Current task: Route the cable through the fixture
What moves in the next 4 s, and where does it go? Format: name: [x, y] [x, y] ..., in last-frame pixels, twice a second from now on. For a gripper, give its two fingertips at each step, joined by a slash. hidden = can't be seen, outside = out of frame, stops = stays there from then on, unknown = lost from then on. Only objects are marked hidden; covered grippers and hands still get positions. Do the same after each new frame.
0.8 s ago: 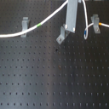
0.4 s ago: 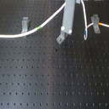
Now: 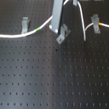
white cable with colored bands: [59, 19] [58, 20] [57, 21] [57, 22] [56, 22] [55, 22] [56, 24] [56, 25] [56, 26]
robot gripper: [75, 6]/[77, 4] [73, 7]/[75, 6] [69, 11]/[71, 9] [64, 15]/[66, 13] [59, 15]/[62, 14] [58, 15]/[60, 14] [59, 19]/[61, 18] [60, 22]/[63, 21] [60, 23]/[62, 22]

